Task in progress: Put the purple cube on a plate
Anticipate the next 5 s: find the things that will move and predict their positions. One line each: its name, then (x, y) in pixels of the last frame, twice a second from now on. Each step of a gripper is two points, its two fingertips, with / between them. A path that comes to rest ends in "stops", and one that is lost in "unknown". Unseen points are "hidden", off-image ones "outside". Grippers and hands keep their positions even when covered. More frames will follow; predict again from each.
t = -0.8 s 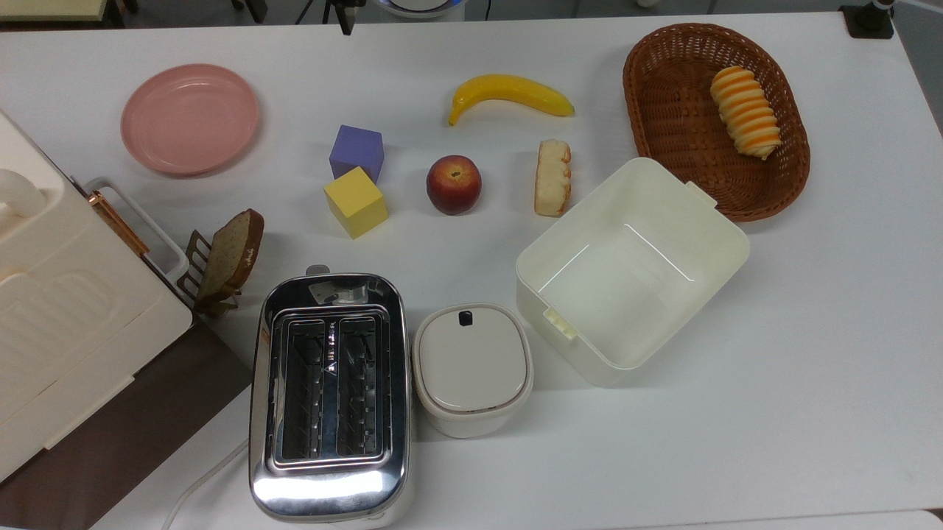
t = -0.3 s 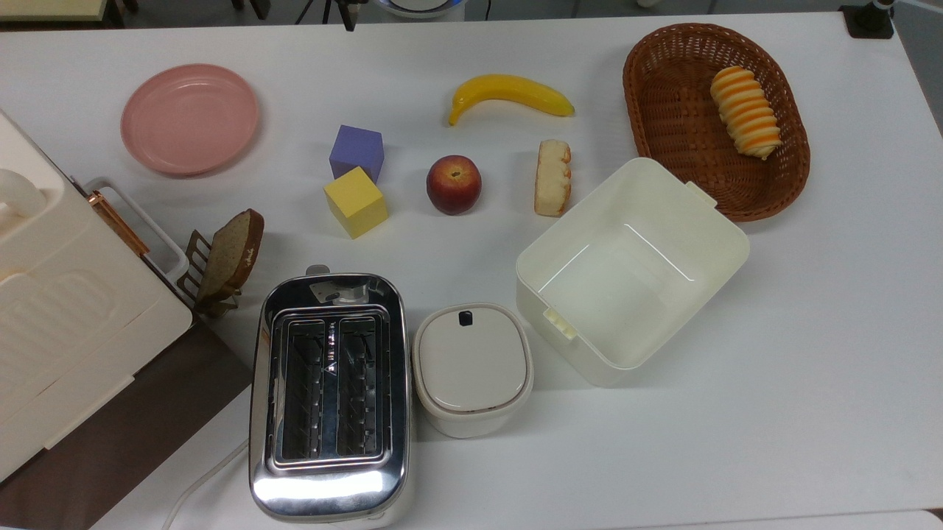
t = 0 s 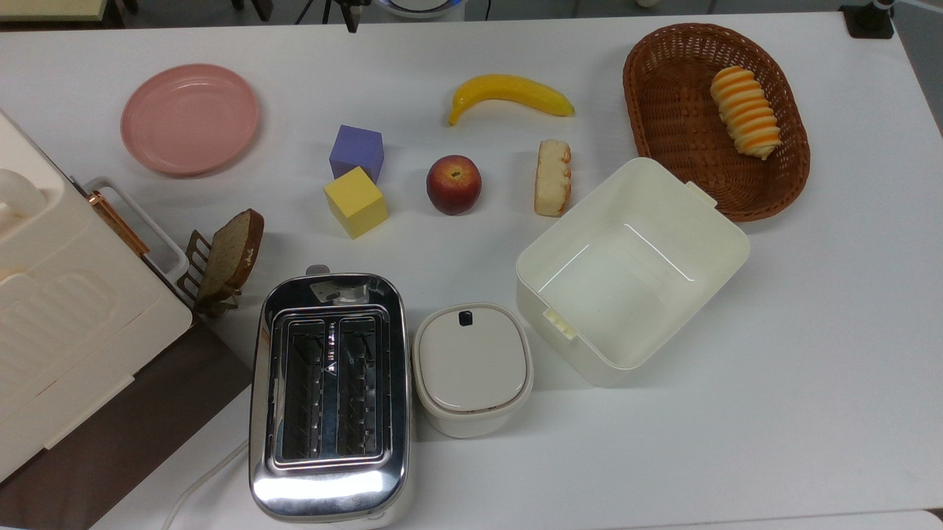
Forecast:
purple cube: (357, 155) (357, 155) (357, 155) (357, 155) (356, 155) (353, 164) (355, 171) (360, 175) (362, 169) (293, 125) (203, 107)
gripper: (270, 15)/(350, 25) (282, 22)/(362, 28) (309, 44)/(387, 48) (308, 116)/(381, 114) (304, 137)/(370, 128) (315, 127)/(376, 129) (328, 143)/(387, 151) (327, 153)/(386, 162) (348, 178)/(387, 183) (296, 120)/(337, 126) (182, 100)/(220, 109)

